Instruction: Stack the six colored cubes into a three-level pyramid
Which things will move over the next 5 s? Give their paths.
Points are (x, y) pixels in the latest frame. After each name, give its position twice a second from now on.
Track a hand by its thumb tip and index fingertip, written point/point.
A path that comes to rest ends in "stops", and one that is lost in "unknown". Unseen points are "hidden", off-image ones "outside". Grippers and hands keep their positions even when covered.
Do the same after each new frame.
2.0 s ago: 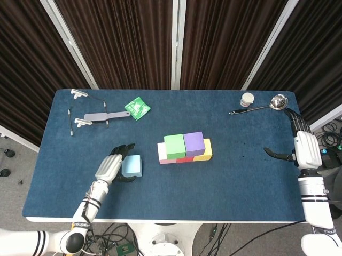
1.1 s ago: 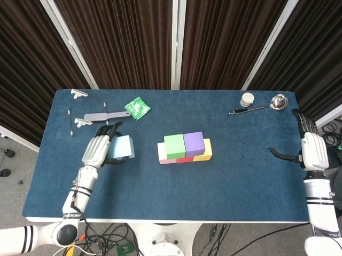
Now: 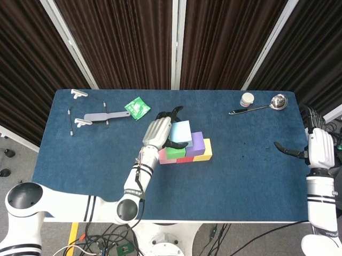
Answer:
left hand: (188, 143)/(183, 107) (191, 147)/(186, 111) (187, 145)/(184, 109) (129, 132)/(116, 96) (94, 157)/(79, 124) (86, 162)/(71, 129) (84, 164)/(69, 132) (84, 166)/(70, 134) (85, 167)/(71, 135) (86, 166)/(72, 134) (86, 164)/(72, 133)
right hand: (274, 142)/(303, 105) (277, 144)/(306, 108) (276, 145)/(306, 108) (259, 146)/(281, 106) (207, 148)/(201, 105) (194, 150)/(180, 113) (188, 149)/(175, 111) (184, 147)/(172, 111) (183, 144)/(171, 107) (184, 143)/(171, 107) (186, 144)/(169, 109)

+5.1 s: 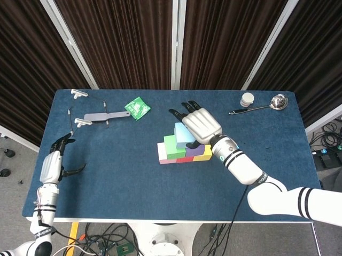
left hand: (86, 164)/(72, 133) (83, 161)/(67, 131) (82, 161)/(67, 132) (84, 162)/(69, 132) (83, 163)/(68, 133) (83, 163)/(67, 134) (83, 164)/(67, 135) (83, 164)/(67, 135) (79, 162)/(63, 132) (73, 167)/(59, 135) (67, 177)/(58, 142)
right hand: (186, 145)/(169, 110) (187, 144)/(167, 111) (187, 145)/(167, 112) (188, 146)/(168, 114) (187, 147)/(166, 115) (185, 147)/(165, 116) (186, 147)/(165, 116) (188, 148)/(166, 116) (208, 142)/(192, 103) (240, 157)/(238, 118) (271, 190)/(287, 155)

